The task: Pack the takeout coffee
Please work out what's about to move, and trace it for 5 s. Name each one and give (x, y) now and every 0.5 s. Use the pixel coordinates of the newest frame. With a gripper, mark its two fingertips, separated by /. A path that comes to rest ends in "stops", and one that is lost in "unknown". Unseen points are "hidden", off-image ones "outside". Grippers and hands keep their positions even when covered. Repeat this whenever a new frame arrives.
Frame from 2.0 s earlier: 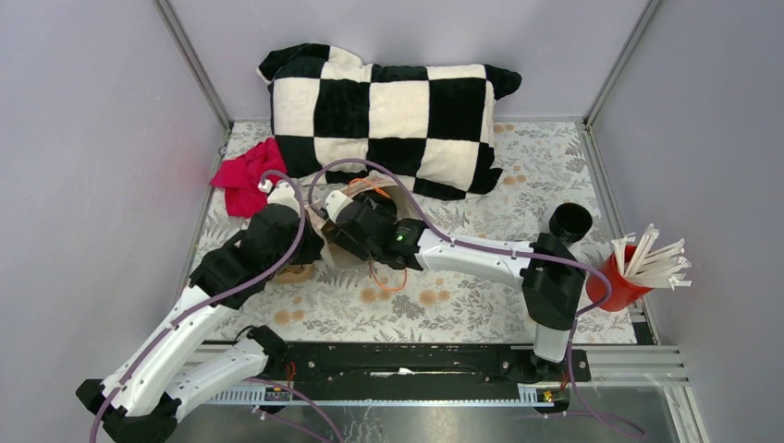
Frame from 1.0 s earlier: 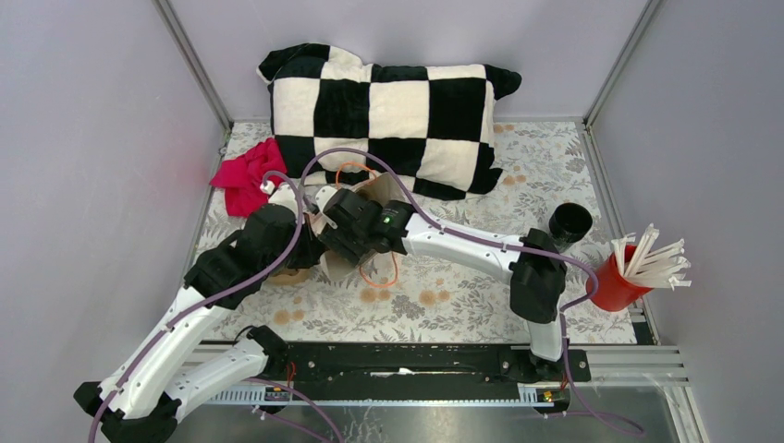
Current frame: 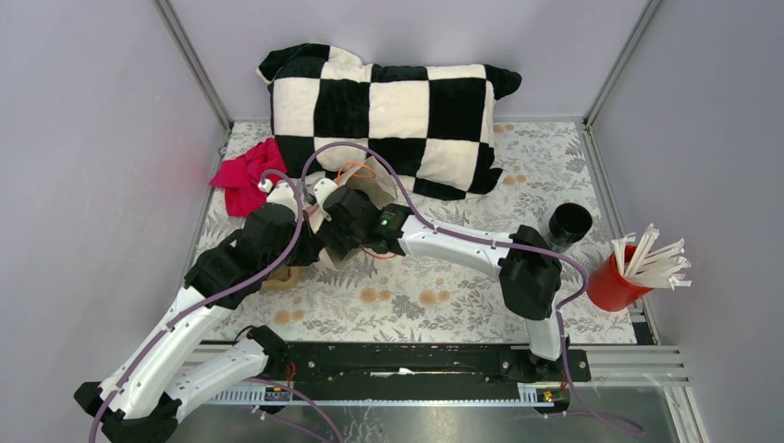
paper bag with orange handles: (358, 217) (355, 215) (353, 215) (354, 217) (357, 224) (373, 240) (374, 230) (374, 224) (368, 217) stops
black lidded coffee cup: hidden hidden hidden hidden (342, 240) (359, 242) (357, 240) (361, 235) (356, 241) stops
robot's left gripper: (322, 244)/(322, 244) (322, 243)/(322, 243) (323, 245)/(323, 245) (326, 247)/(326, 247) (327, 247)/(327, 247) (331, 246)/(331, 246) (340, 229)/(340, 229) (342, 218)/(342, 218) (322, 228)/(331, 222) (292, 205)/(324, 186) (289, 168)/(325, 159)
robot's right gripper: (334, 242)/(353, 221) (332, 242)/(351, 220) (332, 245)/(355, 220) (341, 248)/(363, 222) (358, 239)/(383, 212) (375, 223)/(406, 200) (361, 248)/(387, 224) (366, 199)/(401, 175) (431, 190)/(474, 174) (466, 192)/(512, 179) (529, 191)/(576, 194)

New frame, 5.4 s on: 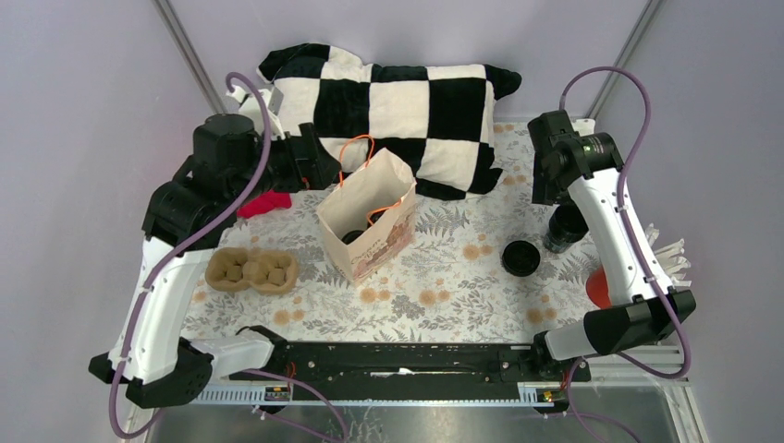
white wrapped straw: hidden hidden hidden (641, 257) hidden hidden (641, 257) (641, 257) hidden (519, 135) (437, 147)
robot's left gripper: (299, 165)/(339, 163) (308, 162)/(348, 160) (325, 170)/(364, 167) (329, 170)/(367, 166) (329, 171)/(367, 168) (330, 178)/(367, 175) (332, 171)/(369, 169) (332, 167)/(369, 164) (333, 170)/(370, 167) (321, 169)/(359, 165) (286, 171)/(325, 163)
robot's right gripper: (555, 202)/(600, 204) (609, 218)/(643, 225) (597, 236)/(626, 241) (604, 235)/(619, 237) (621, 230)/(621, 230) (621, 229)/(640, 235) (603, 244)/(626, 248) (609, 238)/(614, 239) (621, 229)/(621, 229) (600, 158)/(600, 158) (433, 107)/(433, 107)

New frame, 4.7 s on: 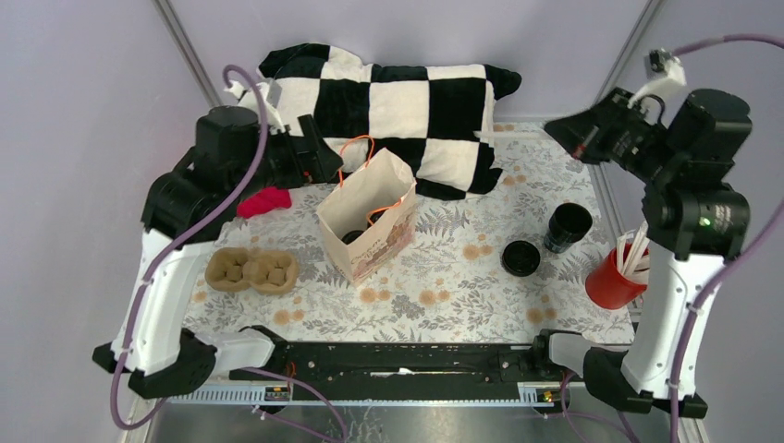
white wrapped straw: (519, 135) (380, 155) (390, 193) (388, 195) (384, 187) stops
robot's left gripper: (303, 164)/(341, 158) (281, 170)/(321, 163) (278, 172)/(319, 166) (283, 172)/(324, 166) (289, 172)/(329, 167) (291, 173)/(331, 168) (282, 174)/(324, 169) (281, 176)/(323, 171) (283, 176)/(325, 171) (304, 182)/(344, 178) (317, 187)/(355, 181)
robot's right gripper: (546, 124)/(546, 124) (401, 128)/(401, 128) (398, 161)/(398, 161) (384, 198)/(395, 195) (420, 172)/(457, 165) (382, 168)/(395, 165) (382, 165)/(395, 164) (380, 174)/(382, 174) (448, 161)/(473, 159) (570, 231)/(603, 238) (596, 218)/(616, 224)

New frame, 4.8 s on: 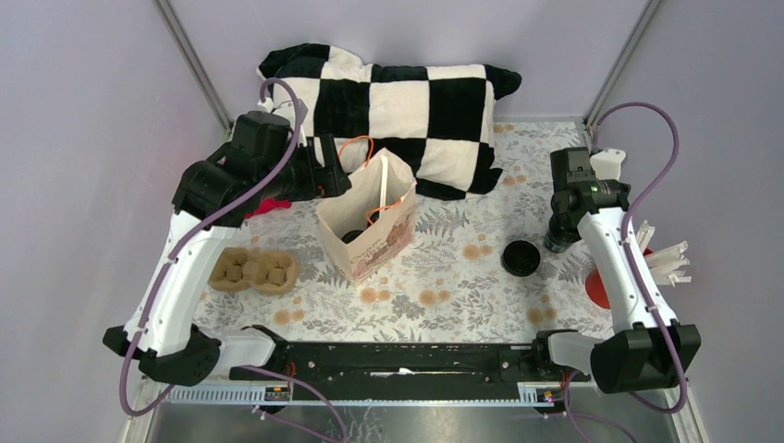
white wrapped straw: (644, 261) (644, 261) (644, 261) (644, 261) (644, 261) (644, 261) (644, 261) (644, 261) hidden hidden (505, 135)
robot's right gripper: (590, 220)/(615, 227) (607, 235)/(620, 239) (604, 236)/(620, 241) (605, 230)/(625, 236) (605, 230)/(631, 237) (611, 229)/(632, 235) (618, 231)/(634, 236) (625, 234)/(627, 235) (629, 233)/(629, 233) (638, 213)/(638, 213) (600, 157)/(600, 157)

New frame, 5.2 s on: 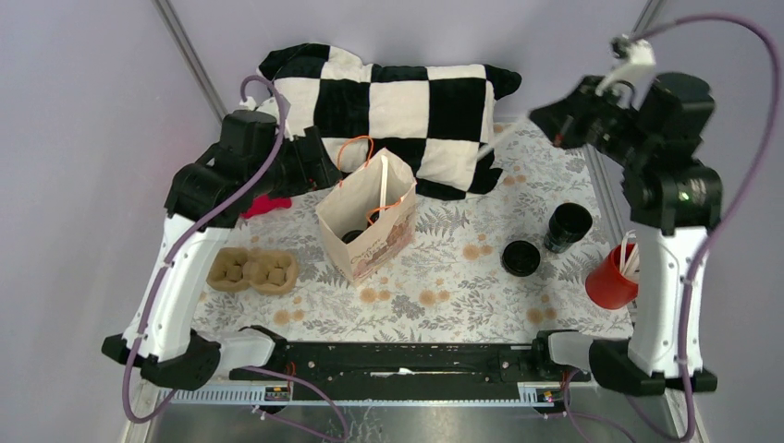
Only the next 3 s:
white wrapped straw: (505, 135) (380, 158) (353, 201) (362, 203) (358, 220) (366, 224) (366, 224)
robot's left gripper: (303, 182)/(339, 173) (280, 186)/(316, 175) (271, 185)/(308, 174) (271, 188)/(308, 176) (268, 187)/(306, 176) (262, 165)/(302, 153) (241, 134)/(288, 127)
robot's right gripper: (531, 112)/(531, 112) (400, 120)/(400, 120) (350, 170)/(350, 170) (351, 167)/(351, 167) (348, 181)/(365, 170) (421, 159)/(465, 145) (524, 176)/(572, 165)

